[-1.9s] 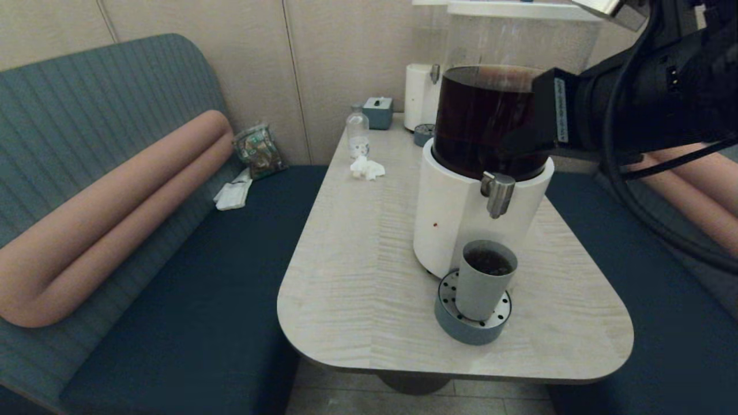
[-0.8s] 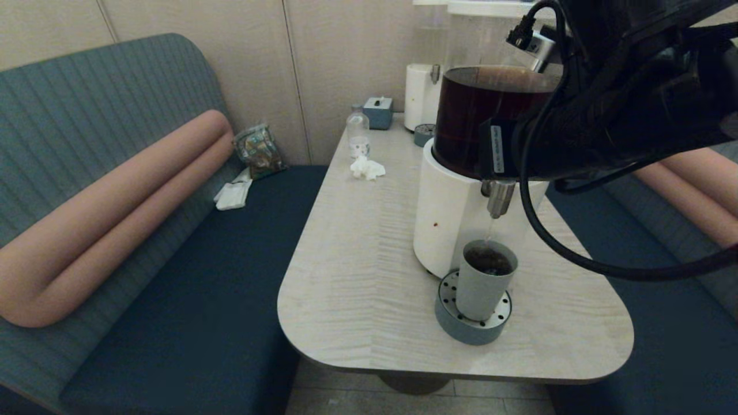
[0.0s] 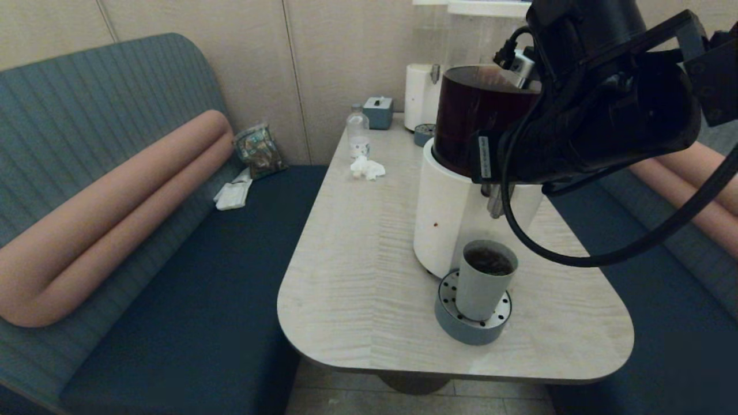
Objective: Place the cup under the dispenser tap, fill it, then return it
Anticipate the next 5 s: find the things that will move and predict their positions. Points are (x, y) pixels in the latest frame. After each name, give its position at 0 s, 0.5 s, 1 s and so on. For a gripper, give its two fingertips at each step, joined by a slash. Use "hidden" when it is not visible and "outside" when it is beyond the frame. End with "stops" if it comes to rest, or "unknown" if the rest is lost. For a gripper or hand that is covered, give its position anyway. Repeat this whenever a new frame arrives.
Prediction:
robot's right gripper: (473, 171)/(475, 171) (477, 171)/(479, 171) (481, 167)/(482, 167) (484, 166)/(486, 166) (491, 163)/(492, 163) (491, 164)/(492, 164) (473, 133)/(474, 133) (525, 98)/(527, 98) outside stops

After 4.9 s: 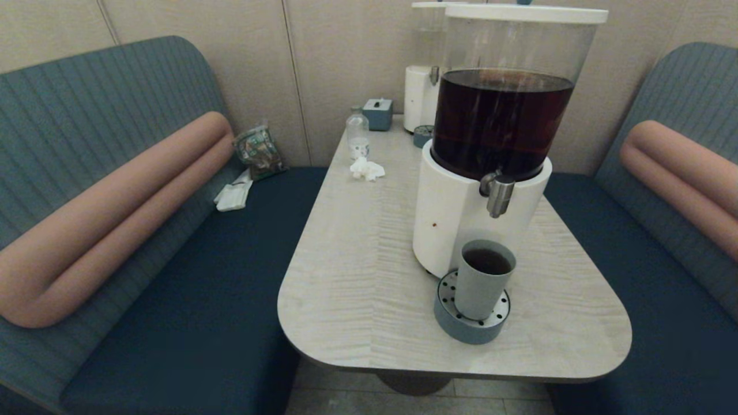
robot's left gripper: outside outside outside outside (68, 201)/(92, 220) (279, 177)/(296, 221) (350, 215)/(358, 269) (394, 228)/(408, 276) (429, 235)/(449, 285) (444, 240)/(467, 291) (459, 240)/(485, 291)

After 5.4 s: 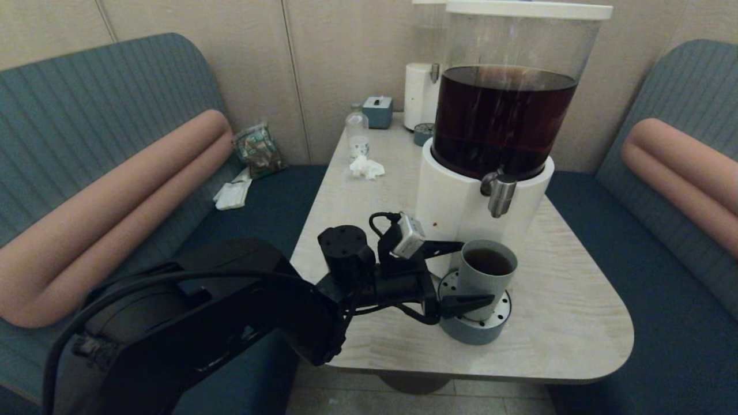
grey cup: (484, 280) (484, 280) (484, 280) (484, 279) (482, 270) (483, 274) (480, 273) (474, 272) (458, 263) (430, 246) (398, 228)
robot's left gripper: (466, 244)/(493, 295) (470, 245)/(497, 295) (478, 243)/(508, 292) (480, 242)/(511, 290) (488, 246)/(508, 275) (489, 250)/(510, 278) (487, 247)/(508, 275) (483, 246)/(505, 275) (468, 241)/(490, 269) (434, 218)/(455, 242) (402, 199)/(422, 219)

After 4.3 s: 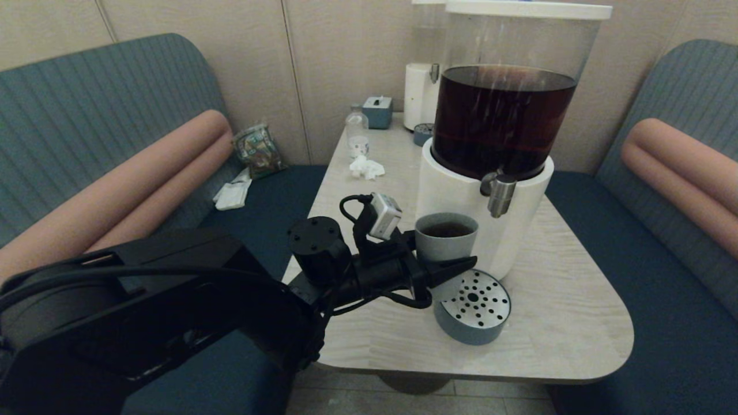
grey cup: (445, 254) (413, 236) (381, 219) (350, 203) (343, 213) (339, 221) stops
robot's left gripper: (452, 229)/(474, 255) (415, 205)/(435, 227) (381, 190)/(400, 207) (355, 182)/(372, 196) (345, 193)/(361, 205) (342, 203)/(358, 214) (341, 203)/(358, 215) (338, 202)/(361, 218) (336, 209)/(361, 226) (330, 212)/(357, 229) (315, 210)/(343, 226)

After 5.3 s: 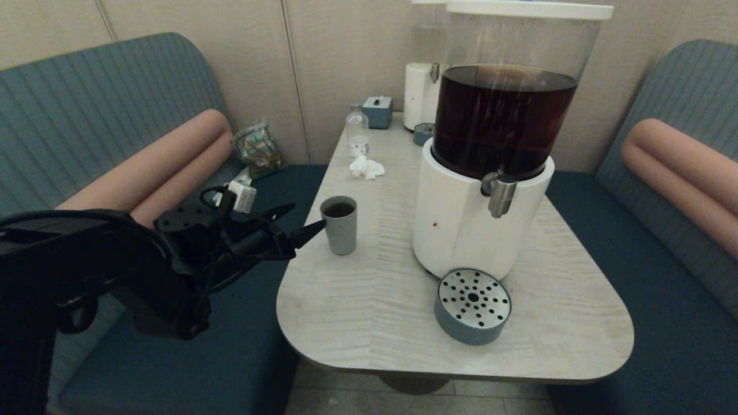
robot's left gripper: (293, 204)/(323, 219) (224, 174)/(245, 182) (59, 152)/(60, 152) outside outside outside outside outside outside outside outside

